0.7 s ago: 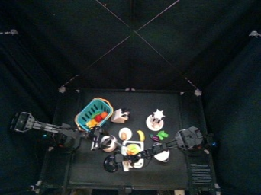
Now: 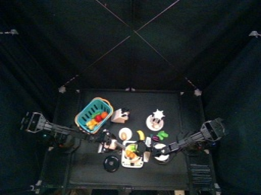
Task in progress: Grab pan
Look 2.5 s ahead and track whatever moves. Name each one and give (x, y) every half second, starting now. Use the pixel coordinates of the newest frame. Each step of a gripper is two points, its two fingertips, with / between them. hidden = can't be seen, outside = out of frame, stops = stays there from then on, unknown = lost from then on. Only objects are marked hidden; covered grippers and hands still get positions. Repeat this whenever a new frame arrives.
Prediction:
robot's left gripper: (118, 141)/(115, 152) (125, 143)/(123, 153) (128, 141)/(128, 150) (129, 142)/(129, 151) (129, 143)/(129, 150) (129, 144)/(129, 149)
robot's right gripper: (134, 153)/(135, 143) (138, 151)/(140, 141) (142, 149)/(144, 139) stops

